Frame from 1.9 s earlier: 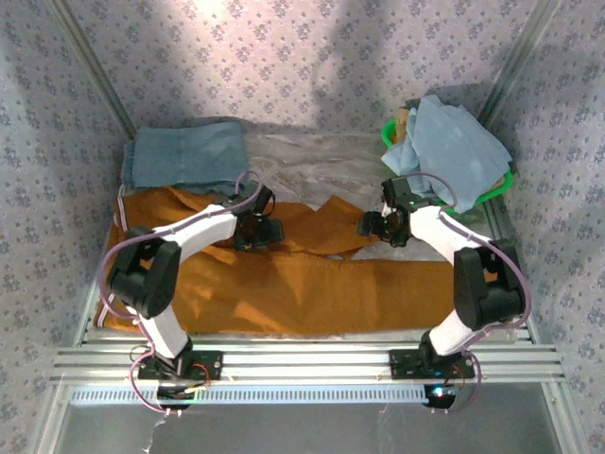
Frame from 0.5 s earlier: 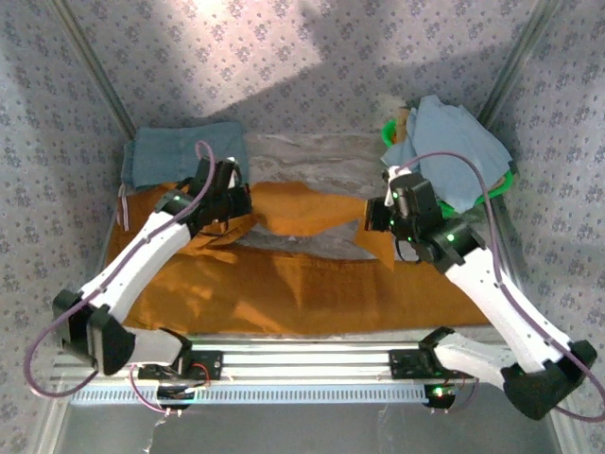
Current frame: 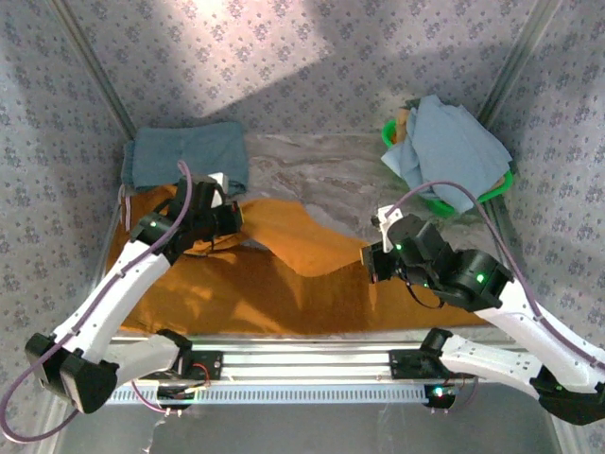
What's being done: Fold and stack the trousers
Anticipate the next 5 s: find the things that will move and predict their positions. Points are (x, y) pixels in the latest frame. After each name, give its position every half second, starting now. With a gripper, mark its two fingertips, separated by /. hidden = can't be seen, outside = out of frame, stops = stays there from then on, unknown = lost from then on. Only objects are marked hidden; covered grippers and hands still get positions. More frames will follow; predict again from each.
orange-brown trousers: (272, 273) (273, 268) (274, 264) (274, 264) (274, 264) (273, 262) (272, 257) (279, 254) (281, 255) (286, 259) (290, 263)
robot's left gripper: (238, 216)/(238, 216) (273, 195)/(273, 195) (255, 188)/(283, 181) (251, 234)/(278, 231) (252, 230)/(279, 226) (238, 224)/(266, 218) (233, 224)/(257, 218) (217, 258)/(244, 247) (182, 270)/(203, 245) (169, 267)/(180, 238) (173, 266)/(186, 237)
robot's right gripper: (365, 250)/(365, 250) (382, 222)/(383, 222) (376, 187)/(396, 193) (374, 255)/(398, 266) (370, 255)/(383, 269) (376, 238)/(376, 238) (394, 124)/(394, 125) (430, 133)/(431, 133) (419, 147)/(419, 147) (445, 184)/(445, 184) (463, 237)/(463, 237)

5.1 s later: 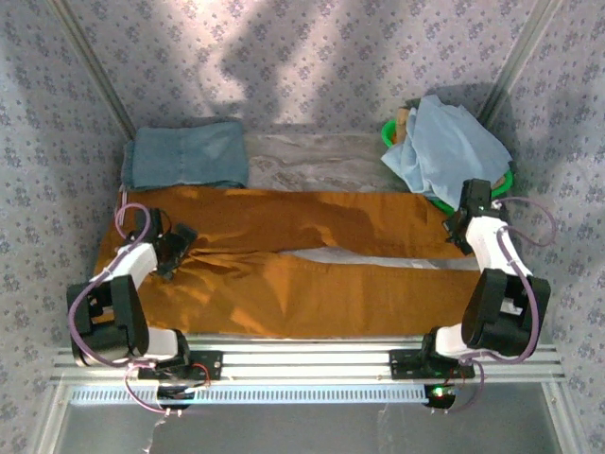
green laundry basket with clothes: (447, 158) (447, 157) (447, 156) (442, 154) (425, 152) (408, 149) (395, 148) (396, 149) (414, 144) (429, 141) (429, 141)
robot's left gripper: (175, 266)/(191, 238) (180, 263)/(198, 236) (184, 263)/(202, 237) (185, 263)/(204, 238) (189, 256)/(208, 233) (194, 254)/(214, 231) (192, 251)/(213, 228) (192, 252)/(213, 229) (193, 252)/(214, 229) (194, 250)/(215, 227) (206, 260)/(229, 239)
robot's right gripper: (461, 237)/(462, 237) (465, 220)/(477, 240) (456, 201)/(466, 215) (456, 201)/(458, 205) (437, 187)/(445, 194) (441, 169)/(460, 182) (366, 197)/(369, 198) (318, 173)/(326, 175) (383, 189)/(388, 190) (404, 189)/(415, 194) (407, 233)/(407, 233)

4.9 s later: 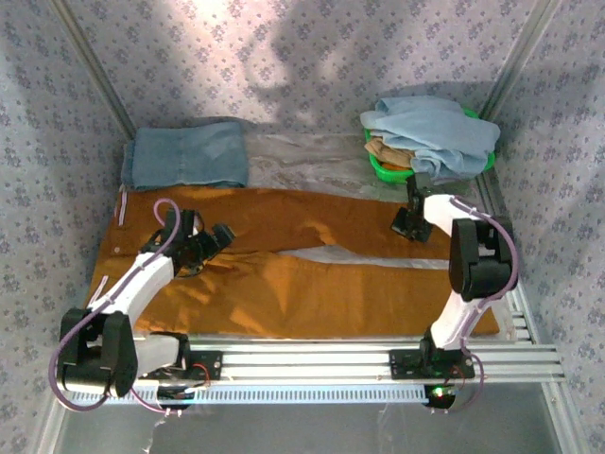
orange-brown trousers: (290, 265) (292, 265) (293, 265) (294, 261) (296, 257) stops
robot's left gripper: (207, 259)/(229, 238) (205, 259)/(228, 238) (211, 259)/(235, 239) (219, 266)/(242, 245) (218, 261)/(239, 238) (200, 247)/(221, 222) (188, 249)/(207, 223) (177, 244)/(195, 217) (114, 313)/(114, 279) (131, 325)/(131, 296) (135, 324)/(136, 300)
robot's right gripper: (403, 233)/(403, 233) (415, 223)/(415, 223) (421, 224)/(422, 226) (408, 283)/(408, 283) (416, 264)/(416, 264) (411, 253)/(411, 253) (389, 229)/(389, 229) (391, 232)/(391, 232) (364, 226)/(364, 226) (361, 229)/(361, 229) (366, 230)/(366, 230)

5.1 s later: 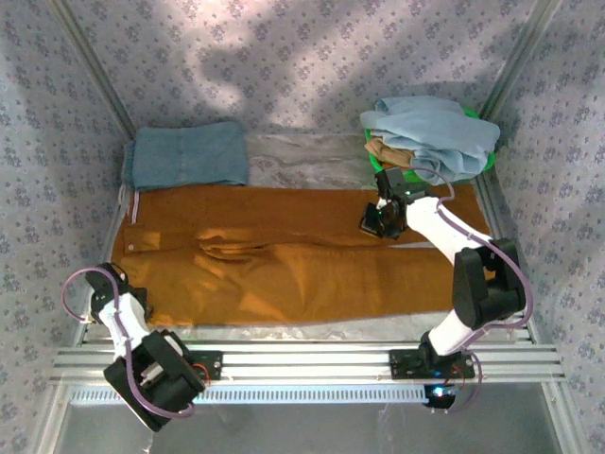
orange-brown trousers: (296, 253) (296, 253) (296, 252) (297, 252) (297, 252) (300, 249) (300, 237) (291, 222) (282, 217) stops
robot's left gripper: (135, 324)/(136, 302) (136, 312)/(136, 310) (139, 304)/(139, 304) (140, 295)/(140, 295) (139, 292)/(139, 292) (138, 287)/(138, 287) (131, 267)/(131, 267) (125, 201)/(125, 201) (133, 181)/(133, 181) (144, 173)/(144, 172) (133, 191)/(151, 164)
robot's right gripper: (367, 230)/(367, 230) (372, 228)/(372, 228) (388, 236)/(399, 243) (425, 257)/(435, 269) (425, 297)/(434, 313) (431, 312)/(431, 312) (438, 286)/(439, 286) (433, 215)/(433, 215) (418, 192)/(418, 192) (415, 191)/(415, 191) (398, 179)/(412, 189)

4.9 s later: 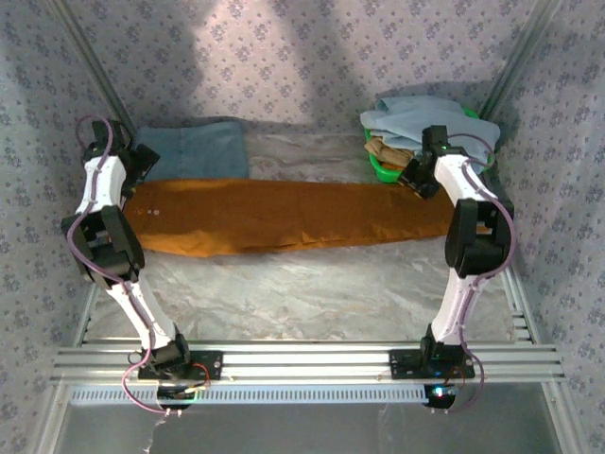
orange-brown trousers: (284, 215) (281, 217) (270, 232) (259, 249) stops
robot's left gripper: (134, 187)/(151, 162) (177, 216)/(192, 196) (170, 259)/(180, 236) (158, 273)/(170, 246) (210, 259)/(231, 239) (203, 273)/(225, 252) (200, 253)/(223, 234) (198, 257)/(222, 238) stops
robot's right gripper: (404, 182)/(416, 191) (343, 195)/(343, 195) (342, 233)/(343, 233) (347, 238)/(347, 238) (357, 247)/(357, 247) (376, 248)/(376, 248) (448, 226)/(460, 244) (464, 218)/(477, 235) (467, 229)/(472, 236) (459, 226)/(459, 226) (442, 218)/(442, 218)

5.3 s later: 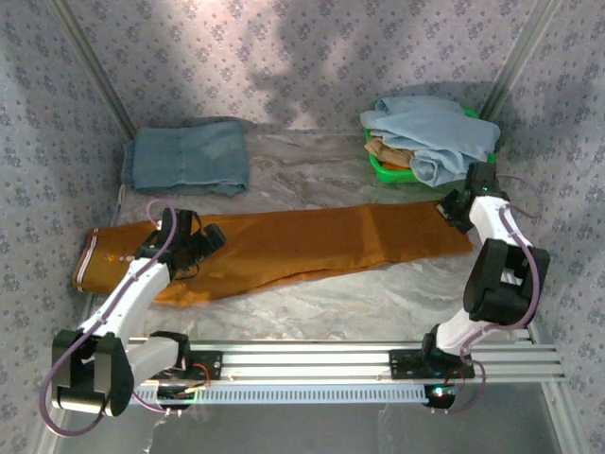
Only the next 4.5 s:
orange-brown trousers: (257, 251) (257, 251) (258, 252) (258, 253) (256, 253) (242, 252) (229, 253) (218, 255) (214, 255) (211, 255)
robot's left gripper: (194, 258)/(218, 238) (194, 258)/(218, 239) (194, 258)/(218, 239) (193, 257)/(217, 238) (192, 257)/(216, 238) (188, 262)/(212, 242) (185, 274)/(209, 253) (186, 277)/(209, 256) (184, 278)/(207, 256) (179, 280)/(200, 257)
robot's right gripper: (445, 215)/(445, 216) (449, 233)/(462, 250) (454, 242)/(464, 254) (459, 244)/(461, 246) (452, 221)/(453, 222) (402, 200)/(403, 200) (326, 195)/(327, 195) (271, 218)/(272, 218) (251, 241)/(252, 241) (230, 249)/(249, 250)

